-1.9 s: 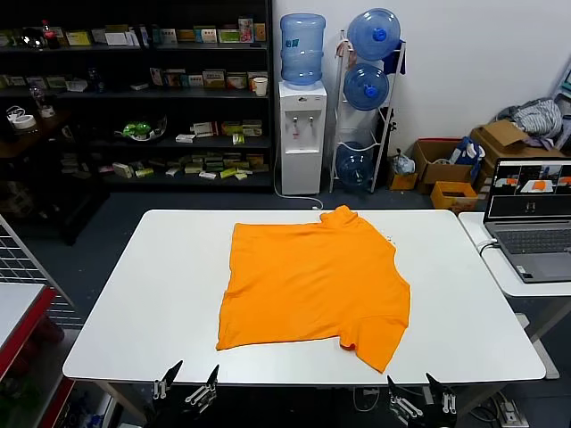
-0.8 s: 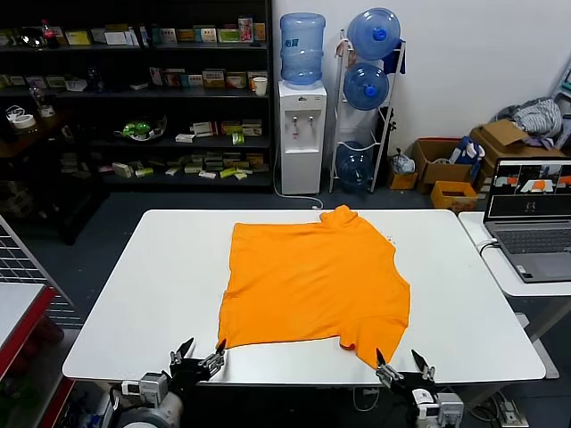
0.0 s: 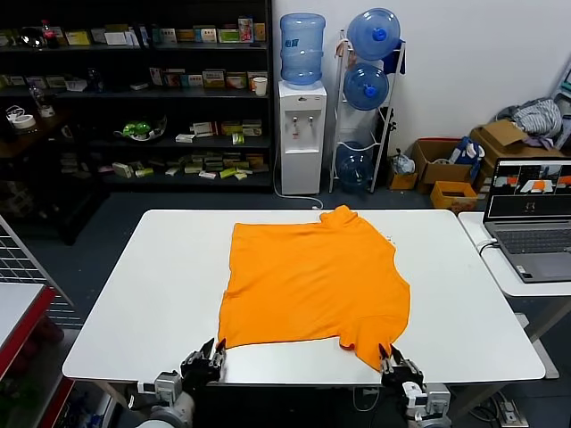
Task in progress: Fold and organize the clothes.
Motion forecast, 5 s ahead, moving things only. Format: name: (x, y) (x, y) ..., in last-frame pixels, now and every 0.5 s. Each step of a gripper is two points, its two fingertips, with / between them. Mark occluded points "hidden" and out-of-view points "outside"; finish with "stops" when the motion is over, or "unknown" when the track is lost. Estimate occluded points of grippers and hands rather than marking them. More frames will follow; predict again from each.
orange T-shirt: (315, 286) (315, 288) (314, 305) (312, 295) (311, 285) (310, 277) stops
robot's left gripper: (218, 339)/(230, 340) (223, 340)/(225, 340) (212, 354)/(214, 354) (213, 333)/(215, 333) (213, 292)/(215, 292) (218, 282)/(220, 282) (205, 290)/(222, 291) (206, 322)/(238, 324) (209, 320)/(240, 321) (220, 316)/(236, 316) (222, 315)/(224, 315)
robot's right gripper: (386, 354)/(379, 354) (387, 357)/(384, 357) (401, 375)/(398, 375) (400, 332)/(397, 332) (394, 288)/(391, 287) (380, 278)/(376, 277) (401, 281)/(378, 282) (416, 312)/(383, 313) (416, 319)/(388, 319) (408, 321)/(399, 321) (408, 320)/(405, 320)

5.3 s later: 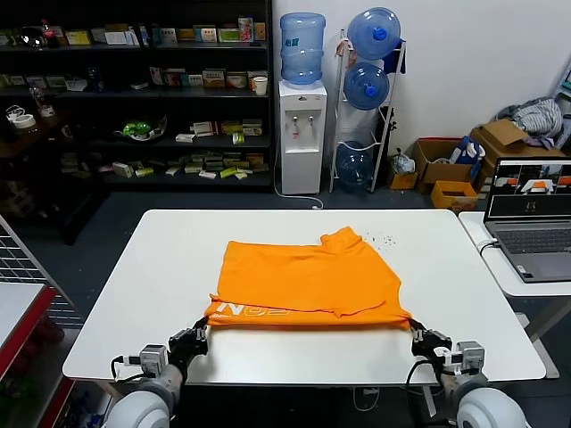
orange T-shirt: (308, 284) (309, 305) (311, 314) (310, 315) (310, 315) (310, 315) (310, 314) (310, 312) (310, 311) (309, 317) (310, 329)
robot's left gripper: (211, 317)/(213, 317) (209, 346)/(211, 346) (201, 352)/(214, 354) (185, 299)/(216, 300) (203, 265)/(231, 264) (216, 263)/(243, 263) (222, 265)/(244, 265) (232, 264)/(237, 264) (228, 258)/(230, 258) (220, 267)/(222, 267) (223, 292)/(225, 292)
robot's right gripper: (411, 327)/(408, 327) (416, 358)/(413, 358) (436, 347)/(417, 347) (425, 284)/(392, 283) (382, 253)/(354, 251) (368, 257)/(341, 255) (360, 260)/(344, 259) (351, 260)/(348, 260) (358, 249)/(356, 249) (377, 270)/(375, 269) (390, 293)/(387, 293)

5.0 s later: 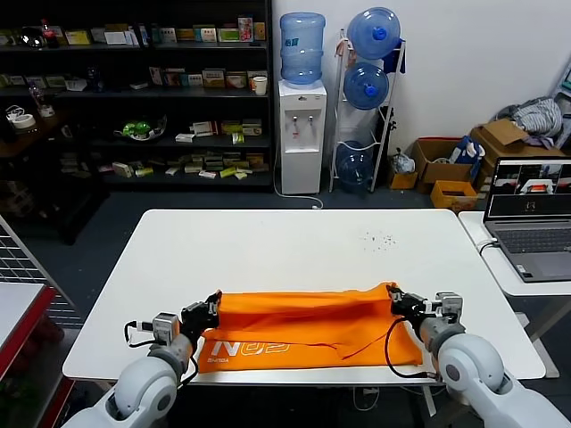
orange T-shirt: (310, 329) (313, 335) (313, 335) (313, 335) (296, 334) (268, 331) (240, 328) (213, 325) (205, 324) (217, 325) (215, 325)
robot's left gripper: (223, 292)/(225, 292) (221, 308)/(230, 310) (206, 320)/(234, 323) (207, 331)/(237, 333) (220, 335)/(232, 335) (221, 326)/(223, 326) (155, 310)/(158, 311) (90, 290)/(93, 291) (186, 305)/(189, 305) (236, 307)/(239, 307) (233, 305)/(250, 304)
robot's right gripper: (390, 293)/(387, 293) (399, 305)/(386, 305) (415, 312)/(384, 312) (419, 316)/(385, 314) (419, 318)/(386, 316) (418, 316)/(385, 313) (410, 310)/(377, 308) (409, 312)/(376, 309) (415, 323)/(381, 318) (416, 331)/(382, 326) (416, 330)/(383, 325)

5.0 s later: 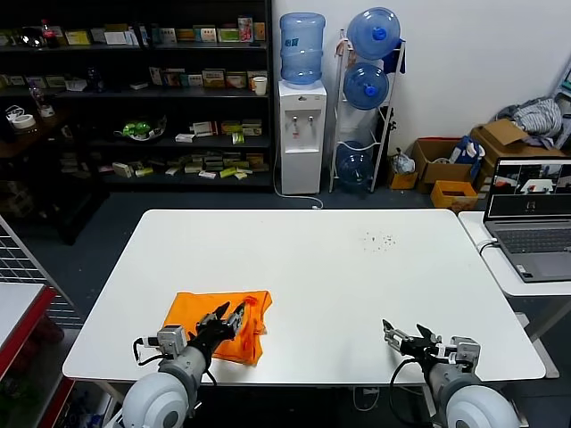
orange T-shirt: (215, 325) (215, 325) (215, 325) (215, 325) (215, 325) (218, 324) (215, 322) (190, 316) (165, 309) (170, 304) (271, 302)
robot's left gripper: (233, 305)/(250, 304) (183, 299)/(213, 301) (169, 311)/(196, 315) (164, 310)/(190, 313) (171, 314)/(190, 316) (181, 314)/(184, 314) (186, 302)/(188, 302) (130, 283)/(133, 284) (78, 281)/(81, 281) (183, 295)/(186, 295) (317, 296)/(319, 295)
robot's right gripper: (416, 330)/(383, 325) (412, 328)/(378, 323) (412, 329)/(379, 325) (412, 332)/(379, 327) (412, 333)/(379, 328) (411, 334)/(378, 329) (414, 322)/(380, 318) (418, 301)/(382, 300) (421, 300)/(384, 301) (433, 310)/(394, 308) (442, 322)/(403, 318)

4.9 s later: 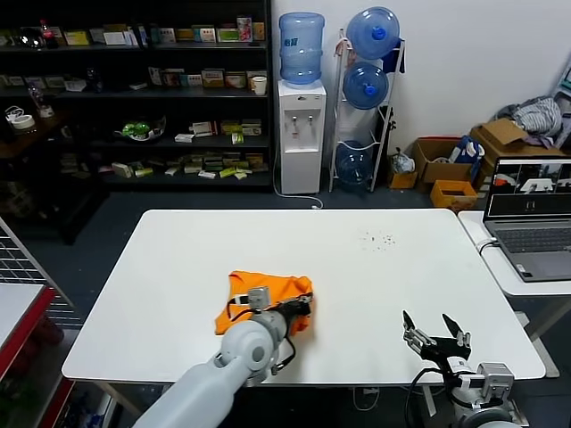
orange T-shirt: (266, 303) (294, 300) (309, 300) stops
robot's left gripper: (304, 296)/(306, 296) (340, 286)/(343, 286) (345, 280)/(358, 280) (246, 293)/(274, 293) (183, 302)/(215, 303) (166, 308)/(201, 310) (162, 311)/(197, 313) stops
robot's right gripper: (442, 320)/(403, 317) (438, 323)/(400, 320) (435, 315)/(397, 312) (452, 303)/(416, 302) (462, 307)/(424, 307) (469, 315)/(429, 316) (470, 314)/(430, 314) stops

